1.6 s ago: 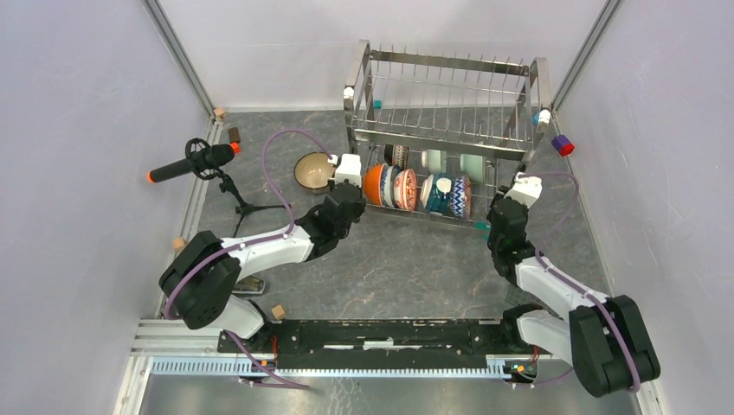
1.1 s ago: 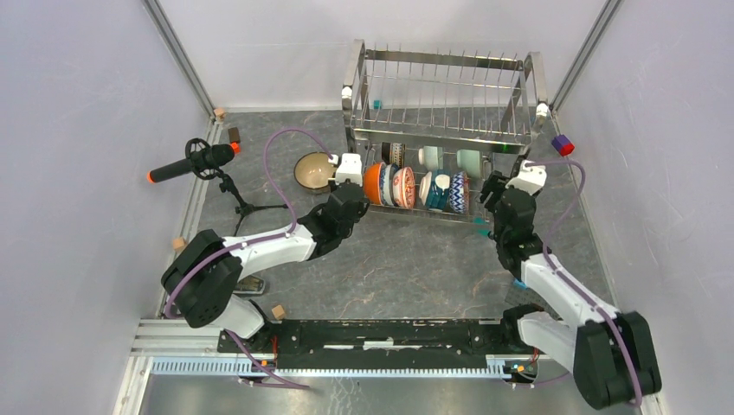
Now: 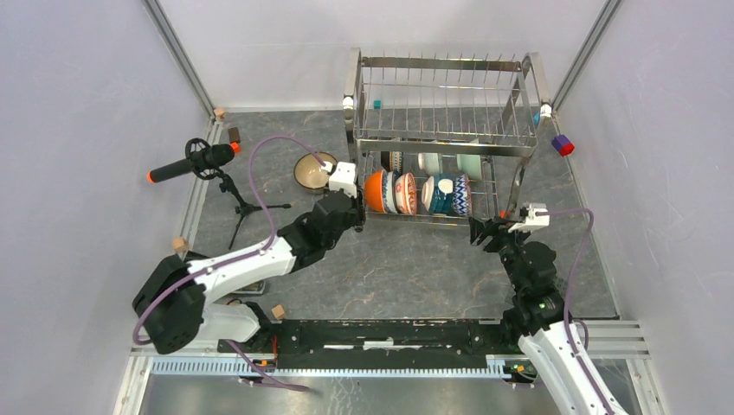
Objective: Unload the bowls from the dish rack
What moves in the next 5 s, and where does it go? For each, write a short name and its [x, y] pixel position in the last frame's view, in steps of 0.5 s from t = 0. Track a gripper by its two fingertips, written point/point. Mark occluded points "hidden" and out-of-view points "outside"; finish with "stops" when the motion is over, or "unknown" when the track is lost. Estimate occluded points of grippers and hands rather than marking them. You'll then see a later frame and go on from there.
robot's left gripper: [352, 197]/[366, 200] [337, 191]/[364, 198] [350, 188]/[366, 193] [352, 187]/[358, 189] [348, 189]/[355, 190] stops
robot's right gripper: [470, 216]/[492, 216] [445, 226]/[463, 218] [444, 230]/[462, 219] [447, 231]/[466, 224] [455, 219]/[476, 216] [455, 211]/[472, 210] [457, 209]/[471, 210] [454, 209]/[466, 210] [450, 207]/[460, 207] [453, 204]/[457, 204] [458, 203]/[460, 203]

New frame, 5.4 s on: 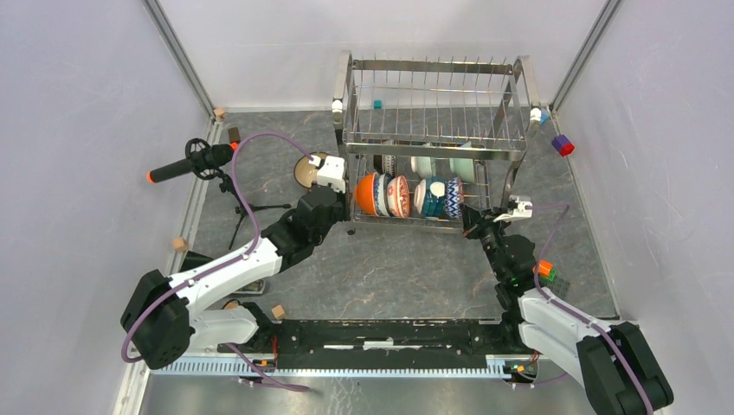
blue zigzag bowl with red patterned interior: [453, 197] [453, 197] [453, 196] [455, 196] [458, 198] [469, 194] [479, 187] [470, 192] [452, 201] [436, 205] [412, 224]
robot's left gripper: [344, 192]/[351, 193] [344, 192]/[351, 194] [345, 193]/[351, 194] [345, 193]/[352, 195] [345, 194]/[352, 195] [346, 194]/[352, 195] [346, 194]/[352, 196] [346, 194]/[353, 196] [340, 199]/[366, 208] [317, 208]/[350, 214] [303, 224]/[332, 222]
robot's right gripper: [462, 202]/[462, 202] [456, 207]/[465, 206] [448, 209]/[458, 208] [449, 203]/[450, 203] [454, 207]/[455, 206] [458, 208]/[459, 208] [474, 189]/[474, 189] [464, 192]/[464, 192] [449, 212]/[449, 212] [432, 215]/[432, 215] [411, 238]/[411, 238]

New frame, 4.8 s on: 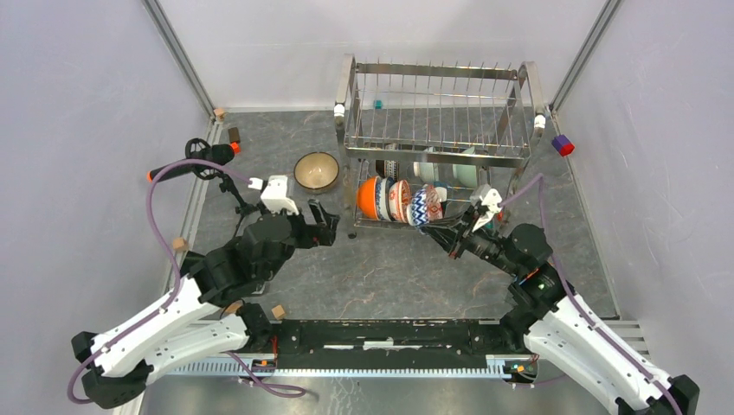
blue zigzag bowl with red patterned interior: [425, 206] [395, 245] [397, 261] [397, 274] [394, 280] [392, 284] [391, 285] [381, 284] [354, 275] stops
robot's left gripper: [305, 215]/[338, 215] [309, 235]/[335, 233] [333, 260]/[362, 266] [346, 262]/[377, 274] [352, 267]/[372, 276] [363, 274]/[372, 277] [372, 277]/[372, 277] [362, 274]/[362, 274] [332, 269]/[332, 269] [333, 274]/[333, 274] [336, 276]/[336, 276]
robot's right gripper: [422, 224]/[422, 224] [392, 266]/[392, 266] [391, 286]/[391, 286] [393, 298]/[393, 298] [392, 304]/[392, 304] [390, 306]/[390, 306] [388, 308]/[388, 307] [379, 321]/[384, 288] [398, 251]/[420, 235] [372, 271]/[389, 258] [369, 267]/[382, 258]

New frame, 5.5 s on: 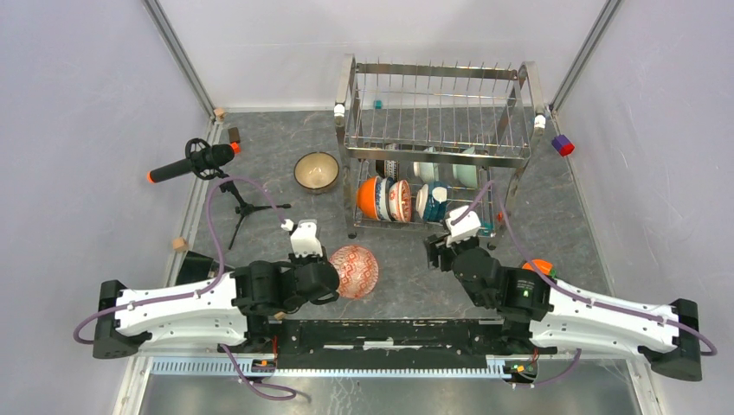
blue zigzag bowl with red patterned interior: [352, 272] [342, 265] [319, 248] [305, 235] [302, 235] stops
robot's left gripper: [332, 269]/[332, 269] [320, 264]/[320, 264] [299, 255]/[299, 255] [287, 248]/[287, 248] [285, 252]/[285, 252] [285, 256]/[288, 252] [279, 262]/[297, 242] [286, 241]/[311, 225] [310, 189]/[340, 190] [324, 186]/[351, 194] [328, 193]/[354, 200]
robot's right gripper: [425, 237]/[448, 228] [424, 242]/[446, 233] [416, 256]/[436, 247] [410, 264]/[430, 252] [411, 262]/[436, 250] [422, 252]/[450, 243] [425, 251]/[454, 241] [433, 232]/[464, 221] [436, 224]/[466, 216] [433, 215]/[461, 211] [442, 209]/[463, 209]

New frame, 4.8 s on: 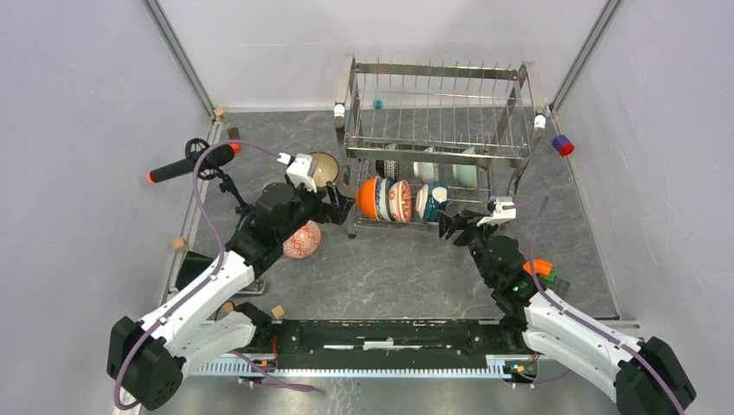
robot's right gripper: [439, 210]/[464, 209] [437, 209]/[454, 208] [428, 212]/[440, 210] [424, 211]/[433, 209] [422, 209]/[427, 208] [419, 208]/[421, 207] [421, 209]/[421, 209] [423, 207]/[423, 207] [426, 204]/[427, 204] stops

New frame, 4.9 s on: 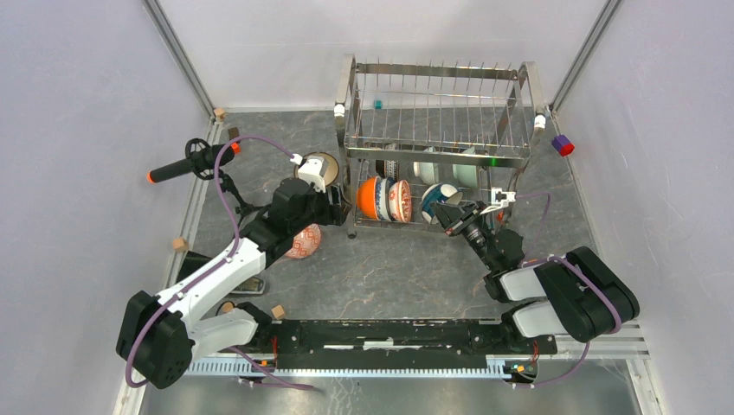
teal bowl with white interior: [440, 203] [432, 201] [427, 207] [421, 218] [410, 245] [402, 270] [403, 290] [400, 312] [399, 315] [397, 318] [395, 320]
robot's left gripper: [330, 201]/[351, 205] [329, 199]/[350, 203] [319, 193]/[346, 198] [279, 194]/[310, 186] [283, 216]/[312, 212] [324, 243]/[354, 256] [349, 253]/[380, 274] [362, 272]/[387, 296] [371, 286]/[387, 304] [381, 298]/[383, 301] [381, 301]/[381, 301]
robot's right gripper: [431, 201]/[431, 201] [425, 201]/[426, 201] [422, 211]/[422, 210] [414, 236]/[414, 235] [393, 275]/[394, 274] [401, 293]/[401, 292] [412, 319]/[411, 318] [411, 328]/[410, 327] [410, 330]/[410, 330] [410, 331]/[409, 331] [409, 340]/[402, 328]

